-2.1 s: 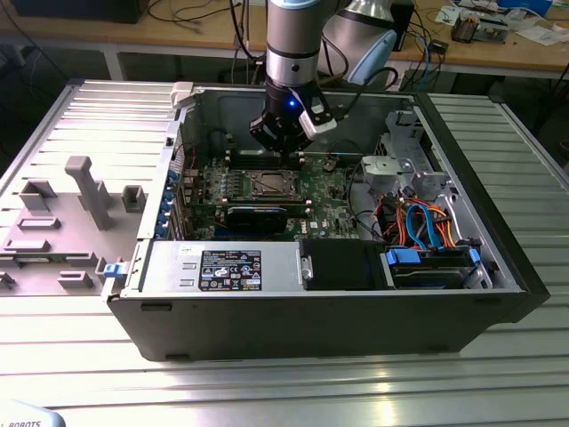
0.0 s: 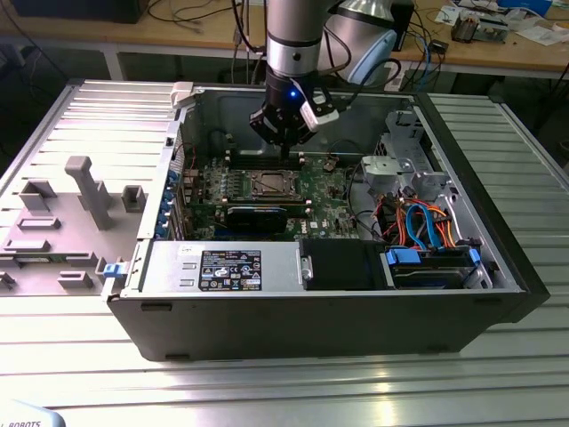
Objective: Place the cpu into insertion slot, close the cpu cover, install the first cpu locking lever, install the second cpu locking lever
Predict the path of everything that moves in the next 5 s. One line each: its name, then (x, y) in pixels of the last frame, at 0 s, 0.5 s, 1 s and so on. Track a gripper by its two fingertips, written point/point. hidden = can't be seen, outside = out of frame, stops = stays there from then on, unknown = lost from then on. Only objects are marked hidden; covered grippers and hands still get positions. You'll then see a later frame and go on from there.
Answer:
gripper: (284, 159)/(283, 159) (284, 161)/(284, 161) (284, 165)/(284, 165) (285, 161)/(284, 161) (285, 164)/(284, 164) (284, 168)/(284, 168) (284, 168)/(284, 168) (284, 168)/(284, 168) (284, 167)/(284, 168) (284, 169)/(284, 169) (276, 174)/(276, 174)

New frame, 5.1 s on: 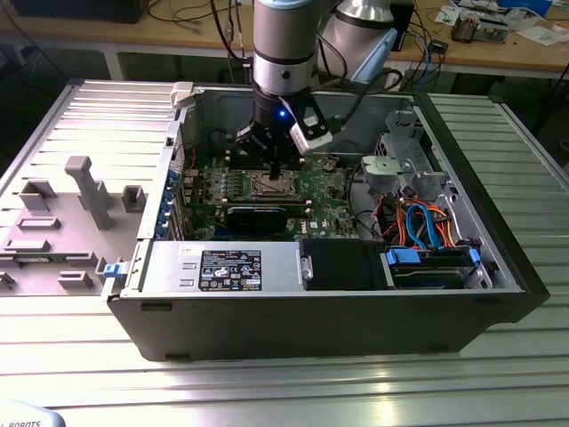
metal cpu locking lever: (283, 187) (280, 189) (278, 191) (278, 191) (278, 191) (278, 191) (278, 192) (275, 194) (273, 195) stops
gripper: (275, 176)/(275, 176) (271, 182)/(270, 182) (266, 184)/(266, 184) (266, 184)/(266, 184) (266, 184)/(266, 184) (266, 184)/(266, 184) (266, 185)/(266, 185) (262, 189)/(261, 189) (257, 193)/(256, 193) (253, 195)/(252, 195) (252, 197)/(252, 197)

